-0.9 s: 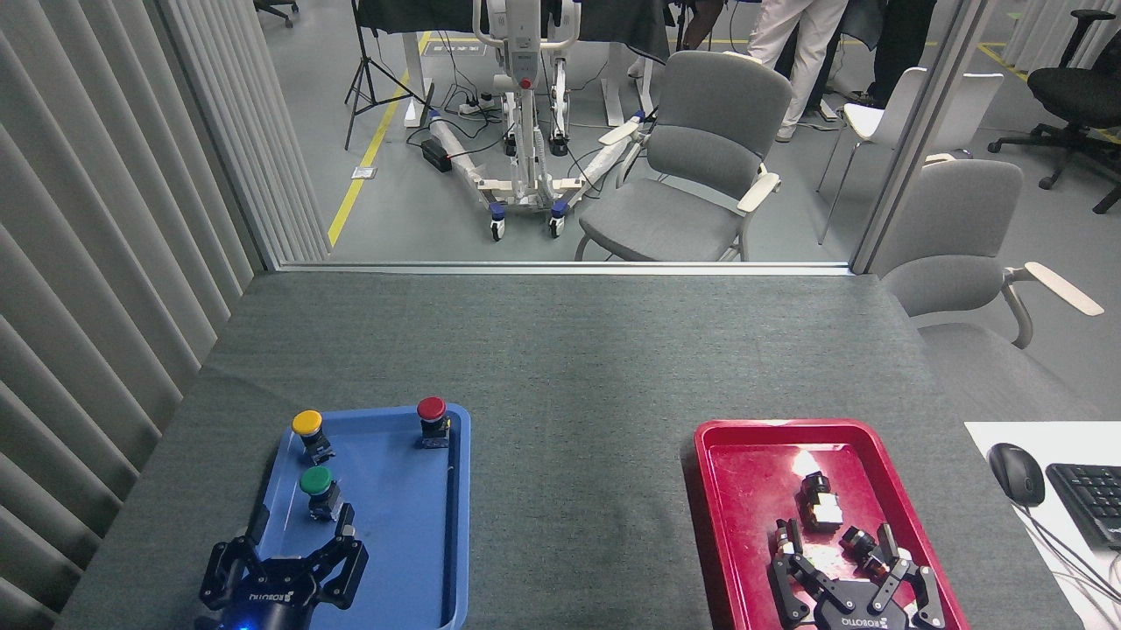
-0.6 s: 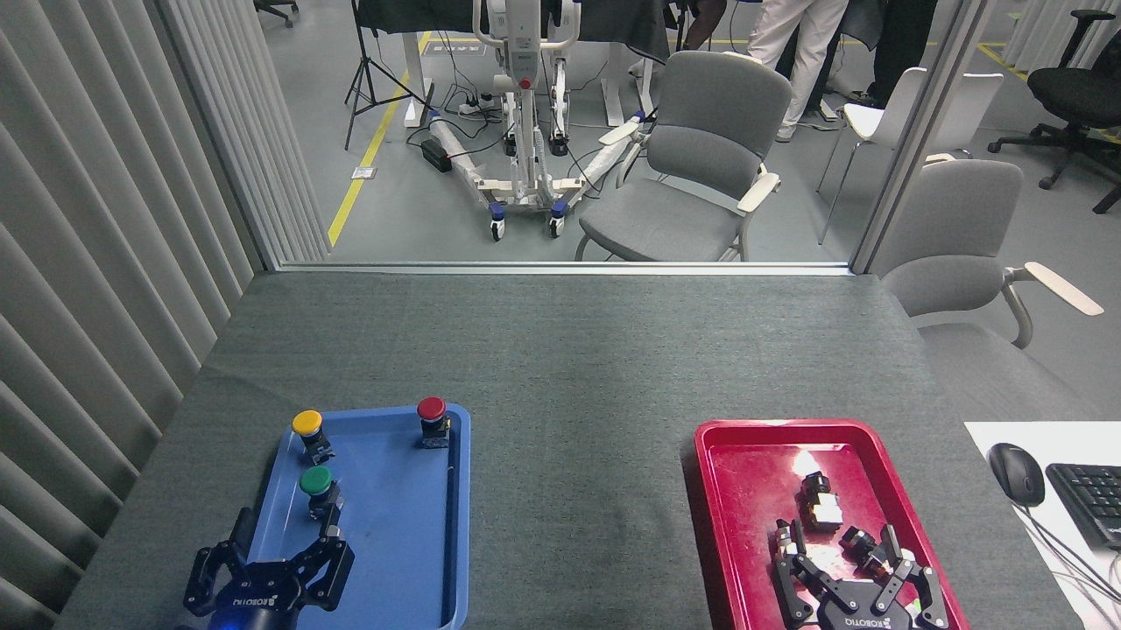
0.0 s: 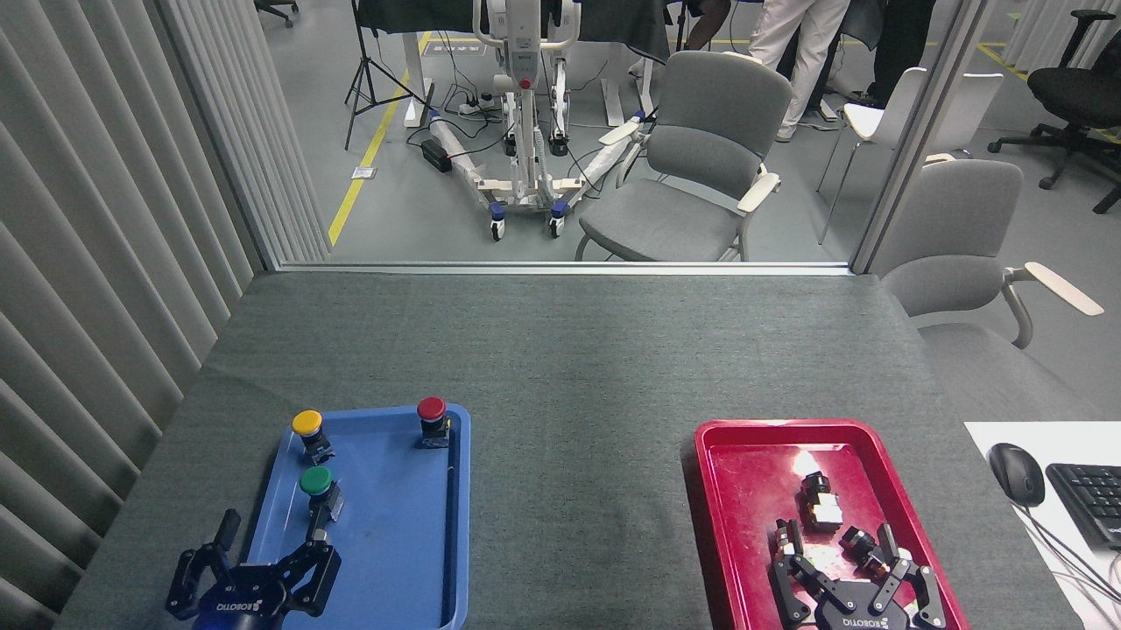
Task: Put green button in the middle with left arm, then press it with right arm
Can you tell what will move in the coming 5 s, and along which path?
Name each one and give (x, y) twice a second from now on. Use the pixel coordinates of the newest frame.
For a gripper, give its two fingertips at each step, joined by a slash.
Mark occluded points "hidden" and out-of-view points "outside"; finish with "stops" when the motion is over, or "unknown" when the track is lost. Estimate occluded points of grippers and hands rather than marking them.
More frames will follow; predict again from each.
green push button: (320, 492) (320, 492) (320, 492) (320, 492) (320, 492) (320, 492) (320, 492) (327, 488) (472, 459) (561, 473) (571, 508)
robot's left gripper: (236, 507)/(316, 504) (228, 521)/(309, 516) (220, 523)/(301, 517) (232, 525)/(311, 519) (269, 517)/(342, 512) (271, 503)/(340, 500) (279, 484)/(336, 482) (332, 478)/(332, 478) (440, 429)/(440, 429) (576, 468)/(576, 468) (546, 488)/(598, 526)
robot's right gripper: (877, 525)/(793, 522) (875, 525)/(791, 522) (869, 526)/(786, 525) (859, 526)/(776, 525) (854, 527)/(772, 525) (853, 527)/(770, 525) (854, 527)/(771, 525) (853, 525)/(771, 524) (854, 521)/(773, 518) (853, 525)/(772, 522) (827, 517)/(748, 516)

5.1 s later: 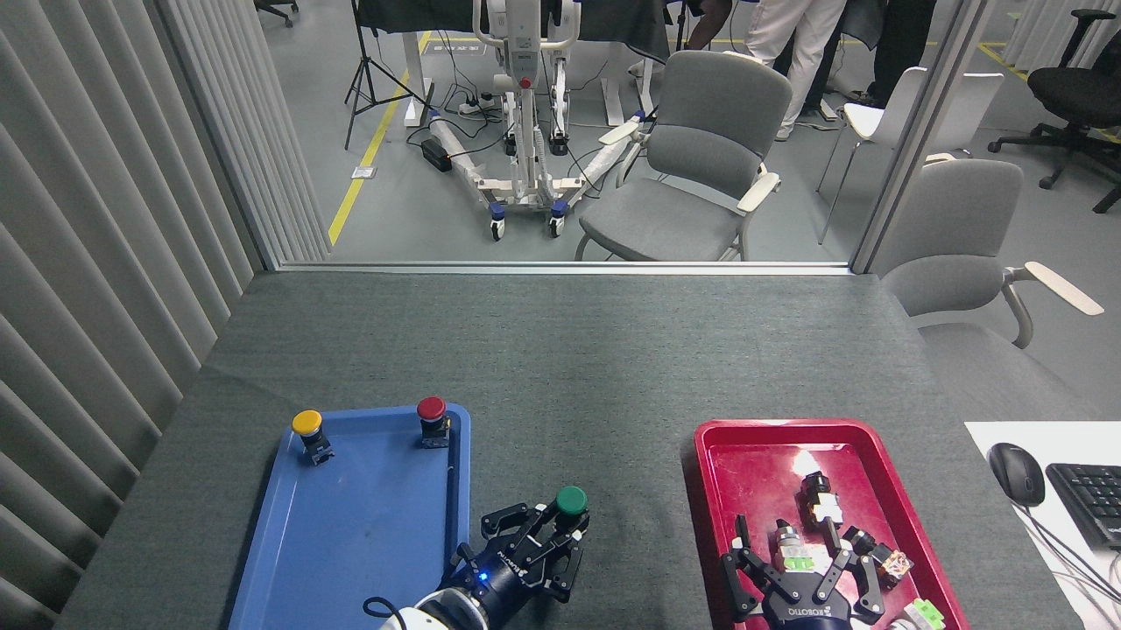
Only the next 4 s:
robot's left gripper: (547, 487)/(599, 526) (528, 471)/(585, 507) (203, 508)/(285, 508) (131, 540)/(218, 526) (168, 507)/(250, 496) (204, 482)/(282, 475) (238, 511)/(313, 509) (239, 506)/(314, 503) (234, 504)/(309, 500)
robot's right gripper: (818, 516)/(741, 516) (765, 485)/(716, 489) (666, 471)/(666, 471) (602, 472)/(602, 472) (576, 485)/(576, 485) (577, 499)/(577, 499) (618, 458)/(551, 478) (714, 493)/(638, 499) (794, 521)/(714, 520)

